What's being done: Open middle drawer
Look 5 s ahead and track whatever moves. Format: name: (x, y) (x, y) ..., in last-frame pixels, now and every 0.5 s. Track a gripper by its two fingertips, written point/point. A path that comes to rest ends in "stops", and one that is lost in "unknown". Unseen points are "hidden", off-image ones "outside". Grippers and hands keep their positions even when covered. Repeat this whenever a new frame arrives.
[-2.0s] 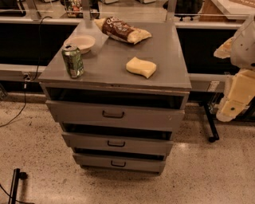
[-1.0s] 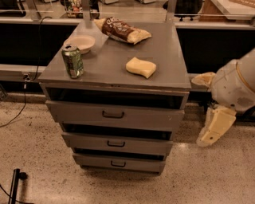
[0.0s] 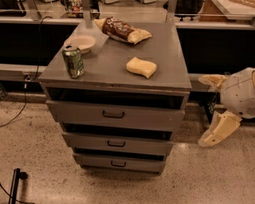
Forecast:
robot gripper: (199, 79)/(200, 144) (199, 83)/(197, 146) (197, 83)/(193, 146) (187, 88)/(184, 148) (170, 96)/(164, 153) (164, 105)/(160, 160) (153, 124)/(153, 177) (149, 134)/(150, 186) (146, 135)/(148, 185) (143, 136)/(144, 184) (140, 137)/(142, 182)

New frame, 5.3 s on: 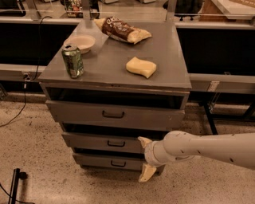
gray drawer with black handle: (117, 141) (117, 141) (117, 141) (117, 141) (117, 141) (117, 141) (117, 141) (117, 142) (116, 144) (115, 150) (115, 152)
robot gripper: (139, 138)/(140, 181) (134, 139)/(138, 183) (132, 141)/(137, 183) (133, 138)/(137, 179) (138, 134)/(140, 173) (141, 134)/(141, 169) (142, 135)/(142, 166) (141, 137)/(140, 159) (137, 141)/(137, 154) (132, 156)/(132, 161) (130, 153)/(132, 169)

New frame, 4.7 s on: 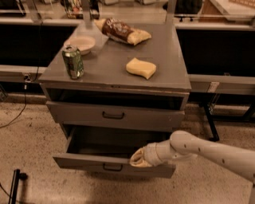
gray drawer with black handle: (115, 152) (115, 152) (115, 152) (115, 152) (115, 152) (115, 152) (115, 152) (115, 153) (115, 154) (115, 156) (114, 159)
robot gripper: (130, 161)/(130, 163) (130, 149)/(132, 172) (131, 139)/(136, 180) (130, 140)/(133, 176) (129, 147)/(129, 165) (131, 149)/(131, 154) (133, 148)/(133, 150) (133, 152)/(134, 154) (130, 156)/(131, 158) (127, 162)/(128, 164) (125, 169)/(126, 172)

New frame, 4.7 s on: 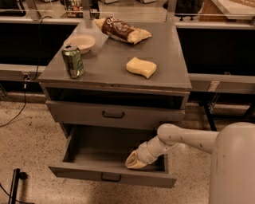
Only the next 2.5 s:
gray drawer with black handle: (114, 157) (114, 160) (113, 163) stops
robot gripper: (126, 165)/(127, 167) (124, 172)/(125, 174) (123, 177)/(124, 180) (123, 179)/(124, 182) (124, 176)/(125, 178) (124, 174)/(125, 176)

